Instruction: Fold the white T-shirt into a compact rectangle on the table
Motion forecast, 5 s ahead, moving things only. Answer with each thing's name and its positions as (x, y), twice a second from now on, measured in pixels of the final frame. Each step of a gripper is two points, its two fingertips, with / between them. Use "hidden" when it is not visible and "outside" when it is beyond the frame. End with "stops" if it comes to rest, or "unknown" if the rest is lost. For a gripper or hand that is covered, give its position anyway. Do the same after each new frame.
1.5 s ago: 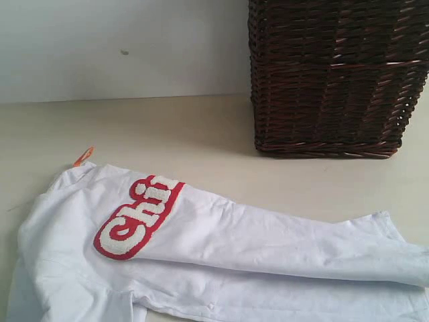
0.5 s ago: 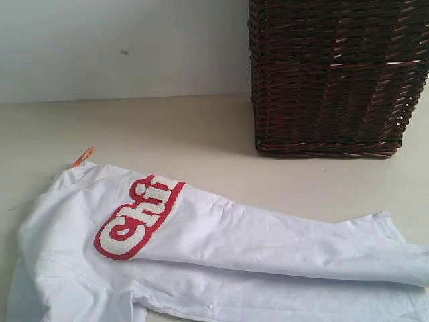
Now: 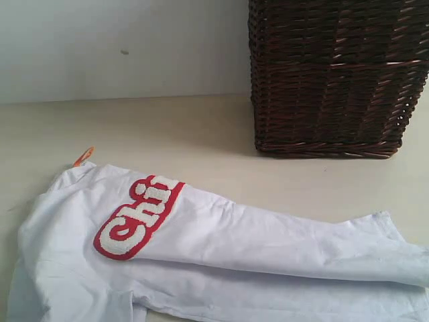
white T-shirt with red lettering: (198, 258) (198, 258) (198, 258) (199, 257) (205, 250) (220, 231) (220, 233) (218, 235) (224, 240) (234, 249) (236, 250)
robot's right gripper: outside (418, 243)/(421, 230) (428, 262)/outside outside (407, 182)/(407, 181) (408, 124)/(409, 124) (418, 127)/outside (382, 209)/(382, 207) (376, 237)/(376, 236) outside (338, 184)/(338, 179)

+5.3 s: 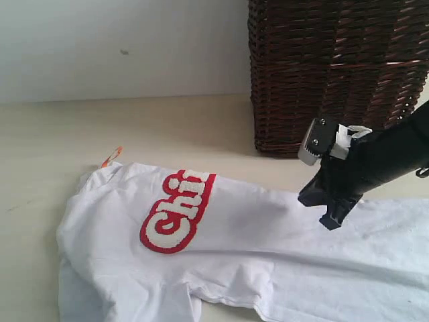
white T-shirt with red lettering: (236, 250) (237, 249) (241, 233) (243, 224) stops
robot's right gripper: (300, 202)/(301, 200) (308, 187)/(309, 185) (340, 218)/(340, 217) (338, 194)/(343, 181) outside outside outside outside outside outside outside

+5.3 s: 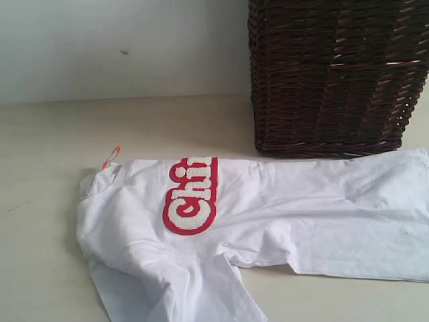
robot's left gripper: outside outside outside (48, 176)/(49, 177) (97, 220)/(97, 220) (110, 207)/(110, 207) (140, 210)/(141, 210) (155, 314)/(155, 314) outside outside outside

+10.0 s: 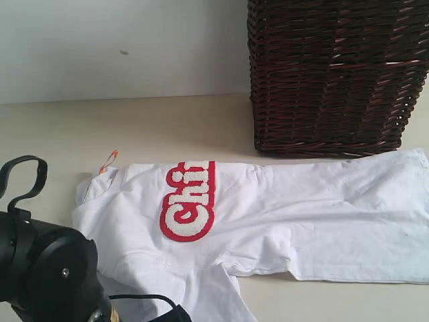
robot's left gripper: outside outside outside outside outside (161, 267)/(161, 270) (171, 190)/(172, 192) (181, 146)/(182, 148) (146, 156)/(147, 158) (136, 153)/(149, 171) (189, 208)/(185, 245)

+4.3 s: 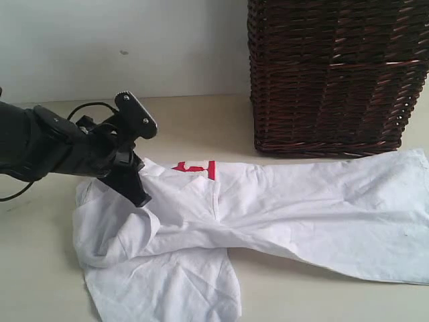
white T-shirt with red lettering: (239, 223) (239, 223) (239, 223) (239, 223) (239, 223) (239, 223) (239, 223) (242, 221) (255, 214) (258, 210) (258, 209)
robot's left gripper: (141, 163)/(143, 165) (134, 133)/(155, 156) outside outside outside outside outside (150, 271)/(150, 272) (157, 148)/(158, 149) (157, 165)/(160, 171) (162, 133)/(176, 153)

